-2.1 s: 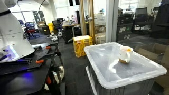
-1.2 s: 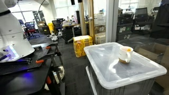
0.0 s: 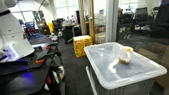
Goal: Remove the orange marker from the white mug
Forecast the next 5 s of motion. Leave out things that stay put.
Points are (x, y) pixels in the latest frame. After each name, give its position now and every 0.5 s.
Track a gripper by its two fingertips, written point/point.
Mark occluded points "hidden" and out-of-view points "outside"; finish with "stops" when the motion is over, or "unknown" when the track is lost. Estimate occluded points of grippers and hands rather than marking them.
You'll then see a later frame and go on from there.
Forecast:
gripper: outside outside/(97, 4) (117, 8)/(101, 12) (120, 19)/(104, 21) (123, 26)/(108, 27) (124, 26)/(108, 27) (123, 27)/(108, 27) (127, 30)/(112, 31) (129, 36)/(116, 36) (130, 40)/(119, 40) (131, 43)/(120, 43)

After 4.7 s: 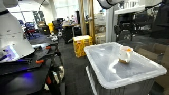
gripper: (131, 41)/(120, 41) (131, 44)/(120, 43) (131, 46)/(121, 45) (131, 46)/(122, 47) (131, 47)/(123, 47) (132, 48)/(125, 49) (132, 50)/(125, 50) (132, 50)/(126, 50) (131, 51)/(126, 51) (129, 51)/(127, 51) (130, 48)/(128, 49)

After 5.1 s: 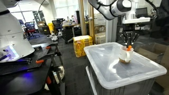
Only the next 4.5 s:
orange marker: (127, 51) (128, 46) (127, 40) (124, 37) (119, 40) (114, 40) (110, 39) (108, 50) (108, 53) (108, 53)
gripper: (130, 48)/(128, 48) (131, 42)/(129, 43) (129, 36)/(127, 36) (126, 34)/(123, 34) (119, 37)/(117, 38) (115, 37)/(113, 38) (111, 36)/(109, 37) (110, 35)/(106, 36) (114, 31)/(104, 33) (115, 28)/(104, 30)

